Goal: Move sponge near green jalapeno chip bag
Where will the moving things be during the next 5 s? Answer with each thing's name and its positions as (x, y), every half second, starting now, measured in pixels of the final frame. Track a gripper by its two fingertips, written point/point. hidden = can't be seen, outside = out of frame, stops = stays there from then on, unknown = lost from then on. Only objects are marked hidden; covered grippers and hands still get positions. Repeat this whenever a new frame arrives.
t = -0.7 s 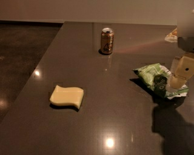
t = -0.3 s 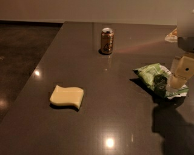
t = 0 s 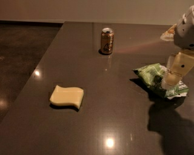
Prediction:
yellow sponge: (67, 97) (67, 97) (67, 97) (67, 97) (67, 97) (67, 97) (67, 97) (66, 98) (71, 93) (81, 82) (93, 71)
robot gripper: (166, 87)/(162, 38) (142, 81)/(139, 35) (119, 81)/(117, 36) (100, 87)/(98, 42) (91, 99)/(87, 54) (86, 110)/(79, 65) (83, 120)/(75, 76) (79, 113)/(76, 88) (82, 103)/(80, 86) (90, 91)/(89, 77) (102, 80)/(100, 67)

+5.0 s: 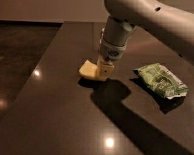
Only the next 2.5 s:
yellow sponge: (93, 71) (108, 68) (117, 68) (122, 67) (121, 66) (120, 66)
robot gripper: (102, 80)/(100, 67) (116, 76)/(114, 64) (125, 75)/(123, 63) (129, 75)/(127, 63) (129, 74)/(127, 63) (129, 78)/(127, 54)

